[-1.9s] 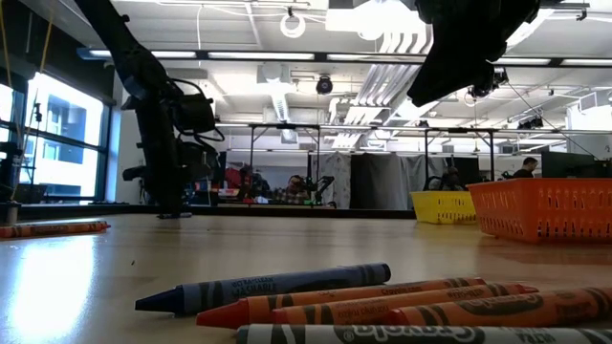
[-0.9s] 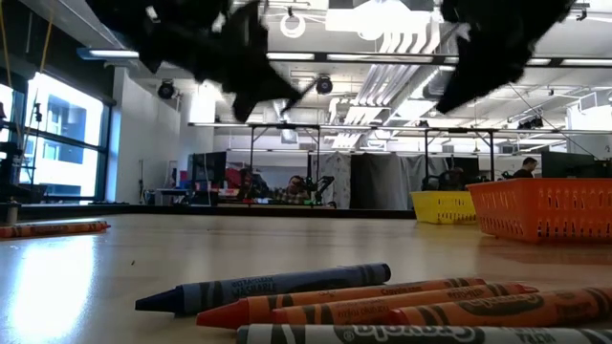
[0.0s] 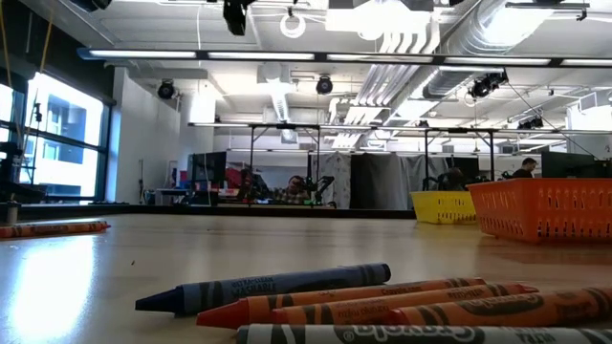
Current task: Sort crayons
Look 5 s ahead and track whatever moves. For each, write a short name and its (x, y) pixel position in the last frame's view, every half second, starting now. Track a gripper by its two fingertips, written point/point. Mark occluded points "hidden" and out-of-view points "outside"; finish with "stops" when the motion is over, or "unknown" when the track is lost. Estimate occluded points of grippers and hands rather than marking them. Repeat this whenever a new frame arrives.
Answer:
robot's left gripper: outside outside outside outside outside outside outside outside outside outside (306, 3)/outside
robot's right gripper: outside outside outside outside outside (341, 7)/(341, 8) (487, 126)/(487, 126) (518, 167)/(518, 167) (539, 184)/(541, 183) (543, 186)/(546, 185) (517, 125)/(519, 126)

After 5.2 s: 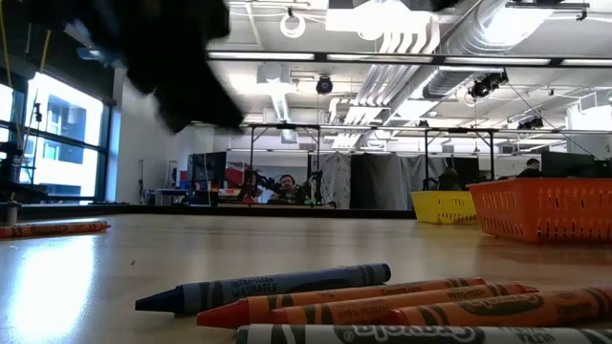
gray crayon: (55, 225) (55, 225) (55, 225) (55, 225) (55, 225) (56, 225) (56, 226) (58, 227) (62, 227) (133, 168) (216, 100)
robot's left gripper: (241, 134)/(240, 122) (25, 236)/(16, 234) (70, 196)/(65, 198) (67, 206)/(62, 211) (52, 219)/(48, 225) (54, 219)/(50, 225) (63, 214)/(61, 221) (63, 216)/(62, 222) (48, 244)/(48, 249) (63, 225)/(63, 225) (204, 143)/(204, 143)
robot's right gripper: (438, 11)/(440, 18) outside (408, 1)/(410, 7) (409, 2)/(411, 7) (409, 2)/(411, 7) (409, 2)/(411, 7) (410, 2)/(412, 8) outside/(414, 6) outside/(417, 5) (419, 5)/(421, 10) (479, 74)/(482, 74)

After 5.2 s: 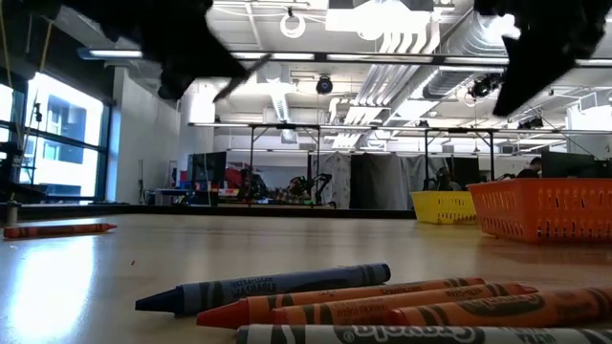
gray crayon: (243, 77) (269, 1) hidden hidden hidden hidden hidden hidden hidden hidden hidden
robot's left gripper: (249, 75)/(249, 75) outside outside outside outside outside outside outside outside outside outside
robot's right gripper: (495, 114)/(498, 114) (413, 94)/(416, 98) (368, 7)/(370, 15) (342, 12)/(345, 21) outside/(334, 0) outside/(328, 3) outside outside outside outside outside

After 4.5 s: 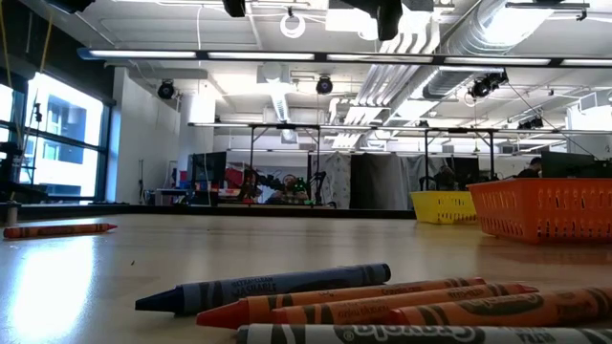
robot's left gripper: outside outside outside outside outside outside outside outside (259, 27)/(271, 22) (240, 125)/(246, 120) (83, 204)/(83, 204)
robot's right gripper: outside outside (357, 32)/(357, 33) outside outside outside outside outside outside outside/(592, 87) (539, 89)/(524, 107)

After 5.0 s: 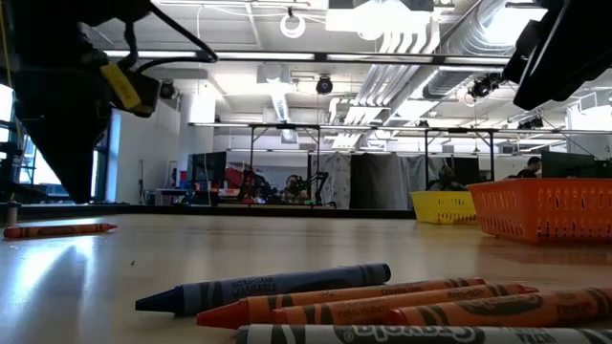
orange crayon: (59, 230) (59, 230) (59, 230) (59, 230) (62, 230) (77, 228) (154, 204) (272, 137) (299, 92) (326, 47) (327, 40)
robot's left gripper: (83, 204)/(83, 204) (77, 203)/(79, 203) (56, 219)/(60, 219) (36, 247)/(39, 252) (34, 250)/(34, 251) (65, 234)/(65, 234) (140, 219)/(140, 219) (288, 131)/(288, 131) (326, 60)/(326, 60) (328, 54)/(328, 54) (328, 50)/(328, 50)
robot's right gripper: (539, 89)/(524, 107) (540, 89)/(525, 107) (542, 89)/(526, 107) (542, 88)/(526, 107) (542, 88)/(526, 106) (537, 88)/(523, 106) (507, 89)/(497, 104) (446, 52)/(446, 65) (408, 38)/(412, 45) (357, 43)/(360, 50) (335, 29)/(337, 38)

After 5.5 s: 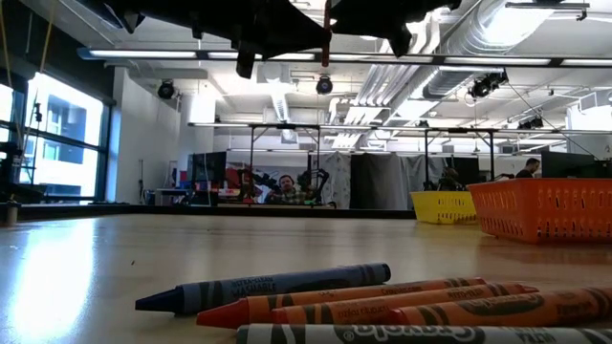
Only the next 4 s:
orange crayon: (327, 32) (327, 31) (332, 38) (357, 76) (391, 117) (425, 158) (453, 196) hidden hidden
robot's left gripper: (330, 40)/(330, 40) (330, 36)/(331, 36) (330, 38)/(330, 38) (327, 44)/(333, 33) (325, 55)/(332, 43) (319, 73)/(326, 64) (319, 73)/(326, 64) (317, 79)/(324, 70) (168, 208)/(169, 198)
robot's right gripper: (330, 19)/(332, 29) (314, 19)/(317, 30) (306, 21)/(306, 23) (334, 70)/(334, 70) (422, 142)/(423, 142) (430, 182)/(431, 182) (437, 188)/(439, 188) (445, 190)/(451, 189) (415, 126)/(419, 130)

